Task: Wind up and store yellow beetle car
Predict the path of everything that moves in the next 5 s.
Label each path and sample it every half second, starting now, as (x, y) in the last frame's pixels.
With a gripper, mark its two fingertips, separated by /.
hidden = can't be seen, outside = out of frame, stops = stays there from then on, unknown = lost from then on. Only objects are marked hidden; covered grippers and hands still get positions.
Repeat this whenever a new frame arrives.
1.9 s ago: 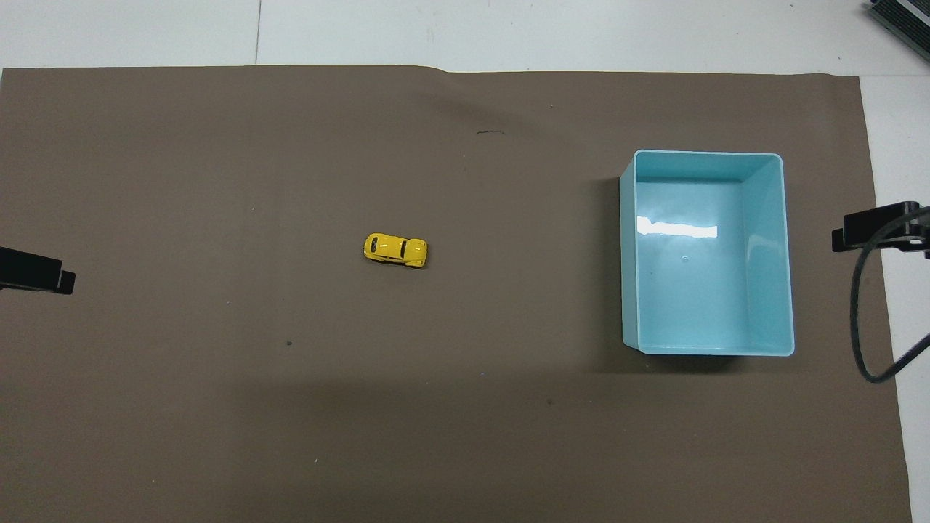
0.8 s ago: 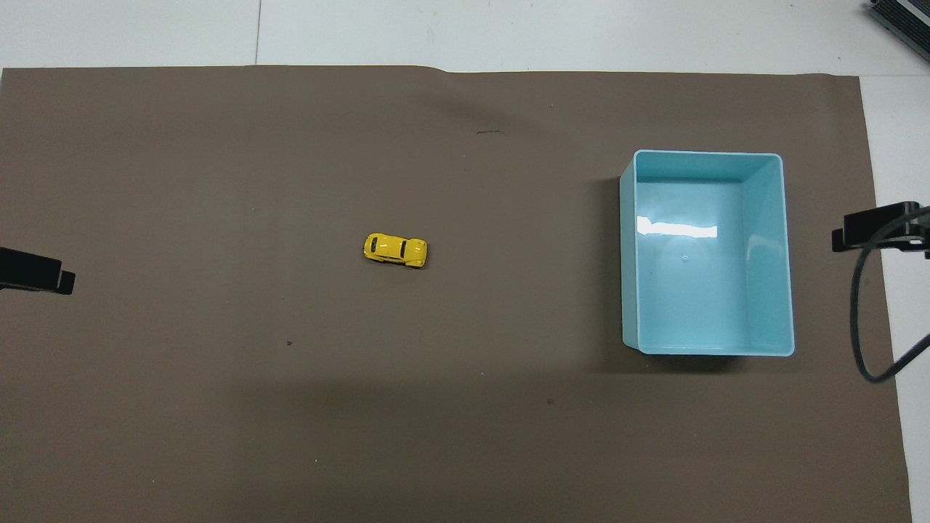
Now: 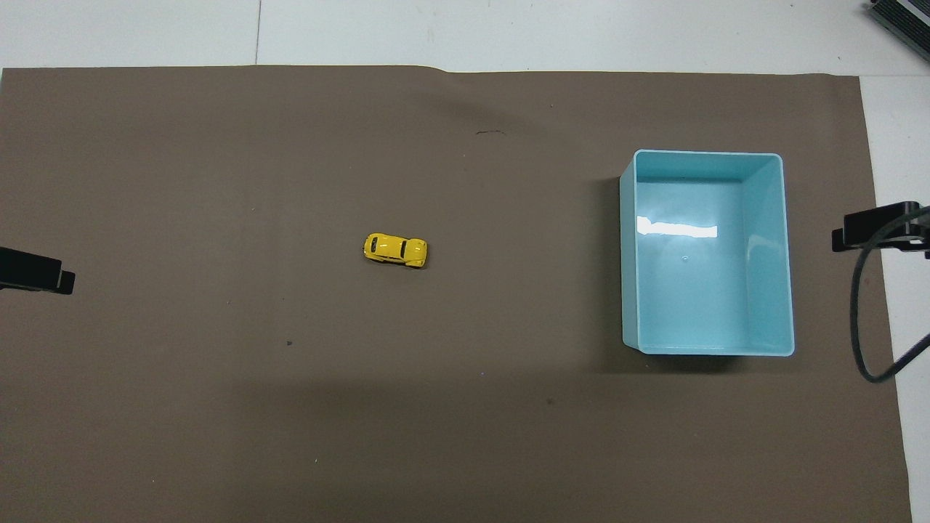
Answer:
robot's left gripper: (63, 278)/outside (63, 278)/outside (60, 278)/outside (58, 277)/outside (57, 275)/outside (58, 275)/outside (58, 275)/outside (57, 275)/outside (59, 263)/outside (137, 230)/(57, 257) (192, 194)/(133, 244)

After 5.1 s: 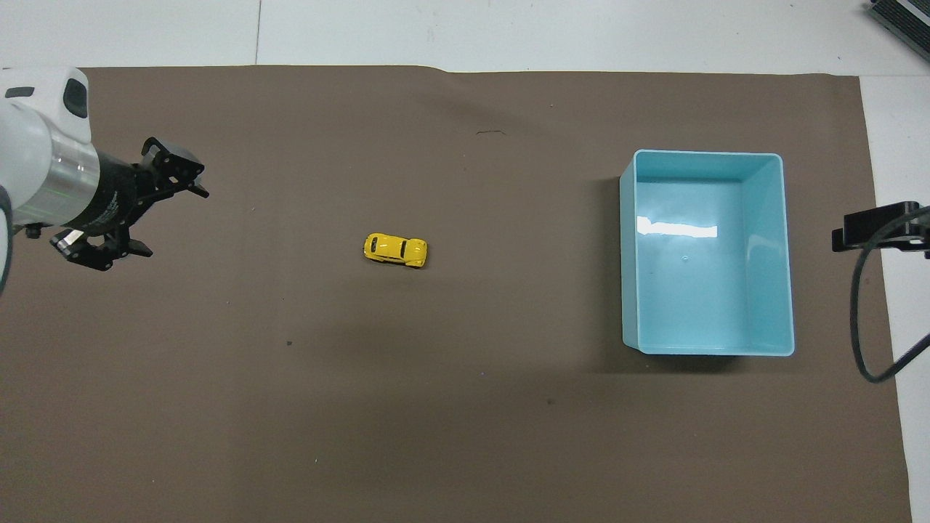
robot's left gripper: (200, 187)/(147, 242) (263, 169)/(241, 233) (300, 171)/(293, 234) (343, 181)/(346, 237) (387, 209)/(390, 261) (386, 222)/(388, 272) (386, 221)/(389, 270) (387, 222)/(389, 268) (388, 234)/(390, 257) stops

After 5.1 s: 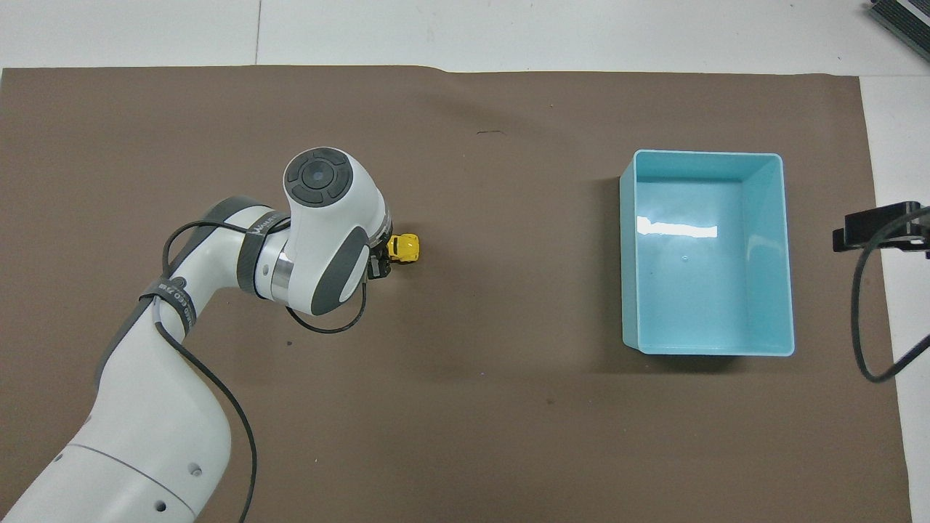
yellow beetle toy car: (388, 247) (361, 245) (338, 243) (321, 242) (329, 241) (419, 238) (546, 230) (589, 230) stops
robot's left gripper: (380, 232)/(383, 256) (352, 230)/(357, 253) (326, 228)/(329, 251) (308, 226)/(312, 249) (299, 219)/(303, 251) (282, 203)/(290, 251) (282, 203)/(290, 250) (282, 197)/(289, 246) (277, 181)/(280, 233) (255, 171)/(251, 227) (206, 165)/(193, 227)
robot's right gripper: (928, 248)/(841, 241) (928, 248)/(841, 241) (928, 248)/(841, 241) (928, 248)/(841, 241) (928, 248)/(841, 241) (928, 248)/(841, 241) (928, 248)/(841, 241) (928, 248)/(841, 241) (928, 248)/(841, 241) (929, 248)/(842, 241) (902, 237)/(820, 243)

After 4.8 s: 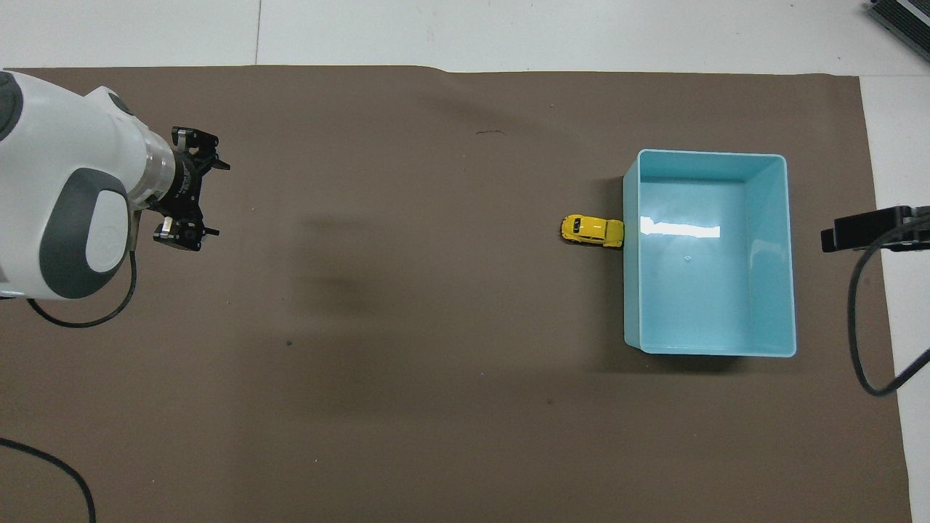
robot's left gripper: (220, 165)/(210, 225) (193, 170)/(169, 232) (180, 195)/(131, 245) (159, 218)/(94, 251) (151, 238)/(78, 254) (118, 260)/(35, 266) (78, 268)/outside (84, 268)/outside (68, 267)/outside (71, 265)/outside (63, 264)/outside
robot's right gripper: (914, 240)/(829, 241) (873, 227)/(799, 254) (830, 219)/(775, 268) (774, 204)/(738, 263) (719, 194)/(694, 254) (683, 187)/(663, 246) (649, 186)/(633, 243) (620, 187)/(607, 240) (605, 189)/(595, 240) (596, 196)/(587, 246) (593, 200)/(586, 248)

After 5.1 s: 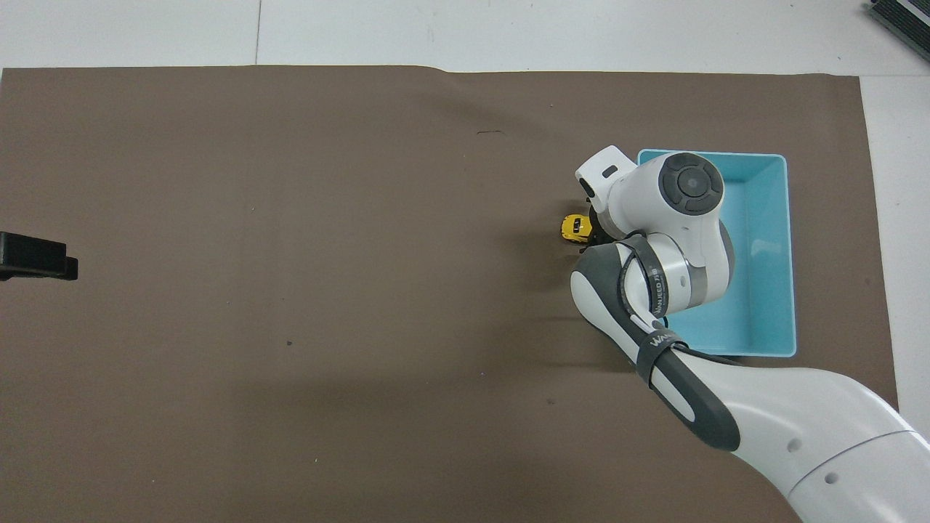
yellow beetle toy car: (593, 231) (592, 228) (590, 224) (586, 215) (587, 206) (633, 208) (693, 223) (716, 253) (717, 262) (708, 268) (699, 265)
robot's right gripper: (593, 200)/(586, 248) (590, 210)/(586, 242) (587, 210)/(584, 233) (581, 199)/(578, 224) (584, 191)/(581, 217) (632, 193)/(628, 221) (690, 209)/(691, 237) (716, 241)/(719, 269) (712, 248)/(715, 274) (704, 255)/(707, 281) (693, 253)/(696, 277)

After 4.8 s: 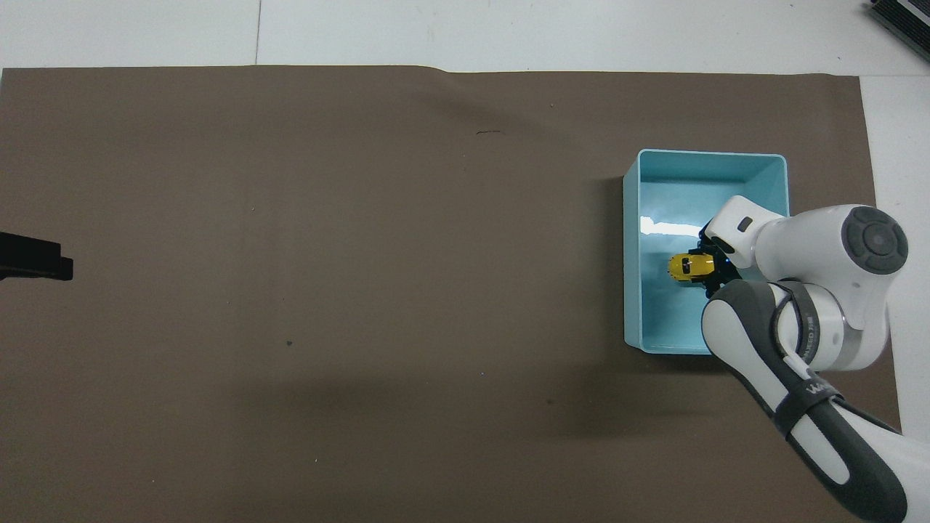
robot's right gripper: (694, 252)/(697, 277) (689, 252)/(692, 276) (687, 253)/(690, 277) (687, 253)/(690, 277) (690, 237)/(696, 287) (696, 222)/(702, 274) (707, 207)/(710, 261) (722, 191)/(723, 248) (741, 174)/(737, 234) (797, 168)/(782, 232) (841, 183)/(796, 236)

